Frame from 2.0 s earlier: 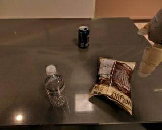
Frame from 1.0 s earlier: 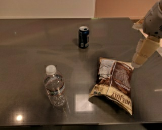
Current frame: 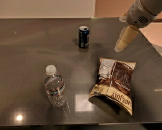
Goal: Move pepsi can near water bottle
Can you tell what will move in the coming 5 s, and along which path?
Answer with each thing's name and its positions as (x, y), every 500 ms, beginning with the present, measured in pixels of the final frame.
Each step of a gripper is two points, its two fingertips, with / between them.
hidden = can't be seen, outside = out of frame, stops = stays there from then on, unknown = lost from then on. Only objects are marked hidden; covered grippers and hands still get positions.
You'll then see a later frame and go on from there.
robot gripper: (118, 50)/(120, 19) (109, 47)/(114, 20) (100, 44)/(107, 20) (95, 42)/(103, 20) (91, 40)/(100, 20) (87, 39)/(96, 20) (81, 39)/(91, 21) (80, 40)/(88, 24) (80, 38)/(84, 31) (80, 38)/(84, 31) (81, 39)/(84, 31)

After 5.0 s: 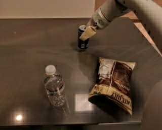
blue pepsi can: (83, 37) (83, 41) (83, 46) (79, 53) (76, 60) (74, 67) (71, 75) (68, 80) (67, 83) stops
clear plastic water bottle: (55, 87) (55, 87) (55, 87) (55, 87) (55, 87) (55, 87) (55, 87) (52, 89) (51, 90) stops
robot gripper: (81, 39)/(84, 31) (82, 43)/(83, 32) (83, 49)/(82, 36) (80, 57)/(77, 42) (78, 65)/(73, 49) (77, 72)/(69, 55) (75, 80)/(64, 63) (72, 86)/(61, 69) (71, 88)/(60, 71) stops

